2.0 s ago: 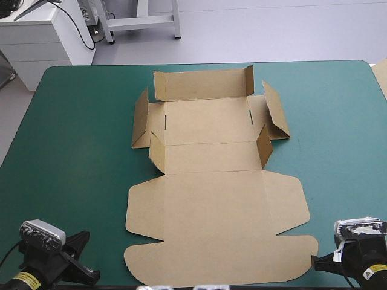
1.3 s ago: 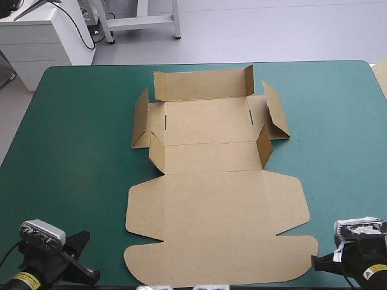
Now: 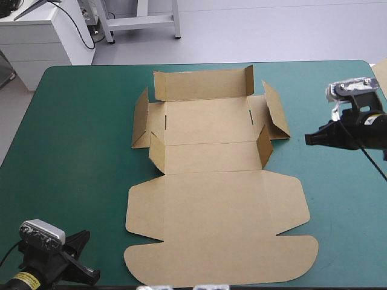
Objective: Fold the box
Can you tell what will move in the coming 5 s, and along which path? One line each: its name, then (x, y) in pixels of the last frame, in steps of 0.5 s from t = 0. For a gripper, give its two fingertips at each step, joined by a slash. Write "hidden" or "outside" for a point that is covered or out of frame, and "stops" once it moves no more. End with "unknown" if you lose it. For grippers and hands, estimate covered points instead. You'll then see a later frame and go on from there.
brown cardboard box: (216, 181) (216, 181) (216, 181) (216, 181) (217, 182) (223, 183) (226, 185) (195, 190) (184, 194) (182, 198) (181, 199)
right gripper: (331, 126)/(342, 125) (307, 131)/(319, 130) (283, 137)/(297, 134) (258, 142)/(275, 139) (263, 144)/(268, 142) (262, 140)/(266, 138) (251, 130)/(254, 128) (213, 129)/(214, 126) (192, 133)/(193, 129) (185, 138)/(186, 135) (186, 139)/(187, 131)

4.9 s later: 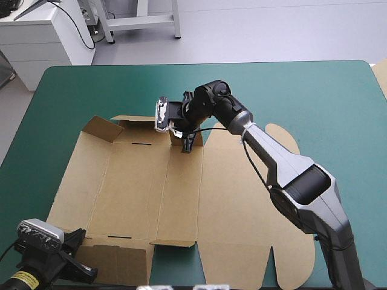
left gripper: (80, 229)/(85, 232) (80, 229)/(85, 232) (80, 229)/(85, 232) (80, 229)/(85, 232) (80, 229)/(85, 232) (82, 212)/(87, 215) (83, 180)/(88, 183) (72, 162)/(78, 167) (37, 168)/(48, 181) (41, 170)/(49, 183) (56, 172)/(62, 185)
right gripper: (184, 142)/(184, 134) (198, 128)/(201, 115) (258, 101)/(266, 88) (346, 102)/(360, 97) (358, 146)/(372, 144) (349, 167)/(362, 166) (346, 172)/(357, 172) (345, 175)/(352, 174) (345, 174)/(350, 173) stops

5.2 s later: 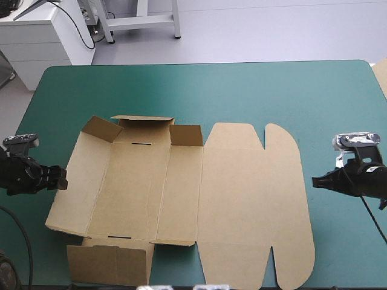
brown cardboard box: (181, 199) (181, 199) (181, 199) (182, 199) (183, 198) (187, 195) (201, 193) (215, 193) (218, 191) (224, 192) (237, 196)
left gripper: (62, 172)/(67, 185) (75, 189)/(84, 192) (83, 191)/(89, 192) (85, 195)/(90, 196) (85, 193)/(89, 195) (88, 179)/(92, 181) (107, 151)/(110, 154) (135, 128)/(138, 131) (160, 111)/(161, 114) (181, 106)/(182, 110) (211, 108)/(210, 112)
right gripper: (342, 172)/(348, 171) (342, 172)/(348, 171) (341, 173)/(346, 173) (341, 173)/(346, 173) (341, 173)/(346, 173) (341, 174)/(346, 174) (341, 181)/(347, 180) (342, 191)/(348, 191) (342, 198)/(348, 197) stops

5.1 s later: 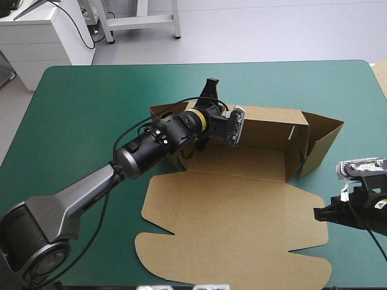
right gripper: (343, 199)/(348, 198) (350, 167)/(356, 167) (358, 136)/(363, 135) (357, 105)/(362, 105) (329, 99)/(334, 99) (319, 111)/(324, 110) (318, 117)/(322, 116) (310, 132)/(314, 132) (304, 145)/(309, 144) (301, 150)/(309, 149) (297, 151)/(309, 147)

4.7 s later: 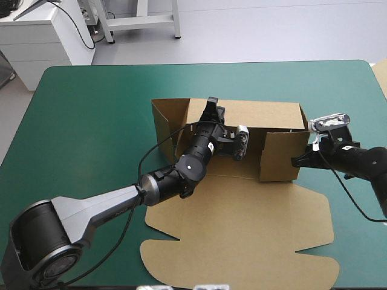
brown cardboard box: (238, 194) (238, 194) (238, 194) (238, 193) (238, 193) (238, 192) (238, 192) (242, 192) (241, 192) (234, 200) (229, 200)
left gripper: (221, 110)/(220, 114) (221, 110)/(220, 114) (220, 110)/(220, 114) (220, 110)/(220, 114) (220, 110)/(220, 114) (215, 109)/(215, 113) (218, 108)/(217, 122) (226, 113)/(223, 132) (243, 125)/(238, 146) (202, 94)/(196, 115) (99, 74)/(119, 90)
right gripper: (301, 150)/(309, 149) (296, 151)/(309, 147) (291, 153)/(309, 145) (286, 154)/(310, 143) (285, 147)/(307, 139) (283, 140)/(299, 135) (283, 138)/(292, 136) (283, 135)/(289, 133) (283, 134)/(289, 132) (280, 142)/(285, 141) (278, 144)/(284, 143)

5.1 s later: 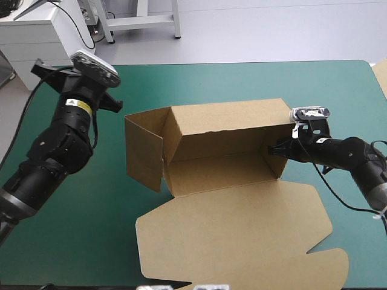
brown cardboard box: (229, 199) (226, 197) (227, 196) (227, 192) (226, 190) (226, 187) (229, 180) (232, 172) (231, 163) (220, 159) (206, 166)
left gripper: (76, 72)/(104, 87) (36, 86)/(60, 91) (44, 102)/(67, 107) (59, 111)/(70, 114) (67, 115)/(72, 117) (70, 116)/(75, 119) (79, 116)/(82, 119) (87, 116)/(88, 120) (107, 112)/(108, 117) (129, 108)/(130, 112) (144, 113)/(144, 117)
right gripper: (278, 144)/(284, 143) (276, 138)/(282, 138) (268, 129)/(274, 128) (262, 120)/(272, 119) (264, 114)/(278, 112) (262, 127)/(271, 123) (268, 119)/(276, 117) (274, 112)/(280, 110) (280, 102)/(286, 101) (274, 102)/(280, 102) (260, 112)/(265, 112)

